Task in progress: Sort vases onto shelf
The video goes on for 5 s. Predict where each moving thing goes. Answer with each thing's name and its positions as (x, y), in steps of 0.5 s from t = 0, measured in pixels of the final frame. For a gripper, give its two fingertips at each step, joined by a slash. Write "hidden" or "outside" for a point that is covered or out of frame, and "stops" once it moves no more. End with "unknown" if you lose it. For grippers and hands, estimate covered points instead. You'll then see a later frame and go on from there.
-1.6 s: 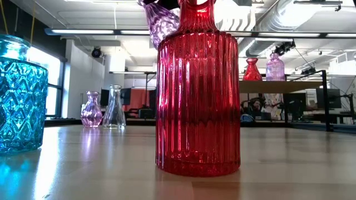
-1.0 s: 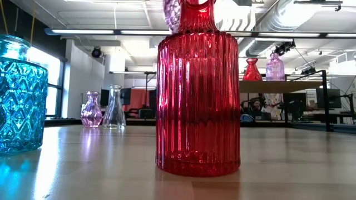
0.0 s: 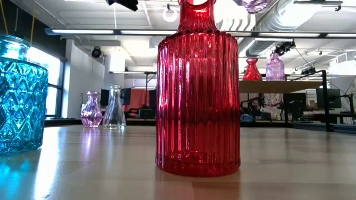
purple tapered glass vase: (253, 1) (281, 1) (301, 1) hidden hidden hidden hidden (294, 14) (287, 39) (292, 49) (295, 53)
robot's left gripper: (137, 10)/(137, 6) (137, 15)/(138, 11) (140, 18)/(142, 15) (140, 21)/(142, 18) stops
robot's right gripper: outside outside outside outside outside outside outside outside (279, 24)/(280, 27) (287, 34)/(289, 36) (287, 38)/(290, 39)

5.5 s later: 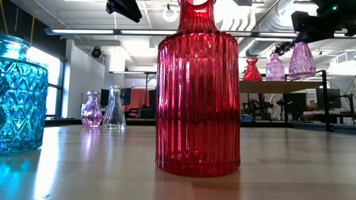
purple tapered glass vase: (302, 57) (298, 58) (296, 60) (293, 63) (290, 64) (286, 64) stops
robot's right gripper: (296, 42)/(300, 42) (292, 41)/(296, 41) (292, 45)/(297, 45) (288, 48)/(292, 48) (286, 53)/(291, 53) (279, 55)/(287, 55) (277, 57)/(284, 57) (276, 58)/(284, 58) (276, 60)/(284, 60) (278, 58)/(286, 57) (278, 58)/(285, 58)

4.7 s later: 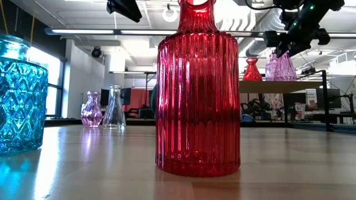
robot's right gripper: (278, 58)/(286, 58) (278, 58)/(285, 58) (278, 58)/(285, 58) (278, 58)/(285, 58) (277, 56)/(284, 56) (277, 58)/(285, 58) (276, 57)/(283, 57) (273, 57)/(287, 57) (271, 50)/(285, 51) (267, 36)/(281, 37) (262, 21)/(273, 25)

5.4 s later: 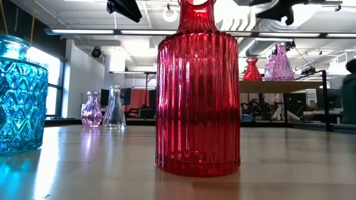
robot's left gripper: (139, 21)/(141, 18) (140, 21)/(142, 19) (141, 21)/(142, 18) (132, 27)/(134, 24) (129, 33)/(131, 30) (124, 45)/(128, 42) (122, 67)/(125, 66) (114, 77)/(118, 76) (117, 80)/(121, 79) (115, 87)/(118, 86) (117, 87)/(118, 87)
robot's right gripper: (250, 7)/(256, 16) outside outside outside outside/(234, 3) outside/(233, 4) outside/(233, 5) outside/(234, 6) stops

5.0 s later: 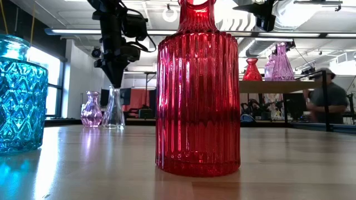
clear glass vase: (113, 108) (111, 108) (120, 101) (136, 79) (152, 53) (162, 40) (166, 36) (168, 35) (167, 34) (167, 31) (172, 26)
robot's left gripper: (117, 87)/(118, 87) (114, 87)/(114, 87) (121, 77)/(121, 77) (130, 57)/(130, 57) (148, 26)/(148, 26) (158, 16)/(158, 16) (158, 14)/(158, 14) (158, 14)/(158, 14) (157, 14)/(157, 14) (157, 12)/(157, 12) (160, 5)/(160, 5)
robot's right gripper: outside/(233, 7) outside/(233, 7) outside/(233, 8) outside/(233, 8) outside/(228, 7) outside/(215, 4) outside outside outside outside outside/(170, 13)

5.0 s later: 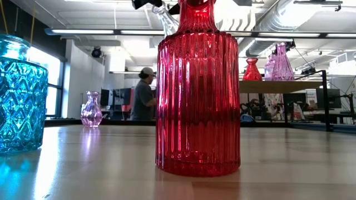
clear glass vase: (172, 26) (174, 23) (173, 22) (174, 19) (180, 14) (186, 8) hidden hidden hidden (284, 0) (286, 3)
robot's left gripper: (160, 5)/(160, 5) (161, 1)/(161, 1) (161, 1)/(161, 1) (162, 1)/outside (161, 2)/outside outside outside outside (158, 0)/outside (158, 3)/outside (158, 6)/(159, 1)
robot's right gripper: outside/(170, 13) (158, 5)/(167, 19) (159, 8)/(165, 18) (161, 10)/(163, 15) (162, 12)/(165, 17) outside/(177, 2) outside outside outside outside outside

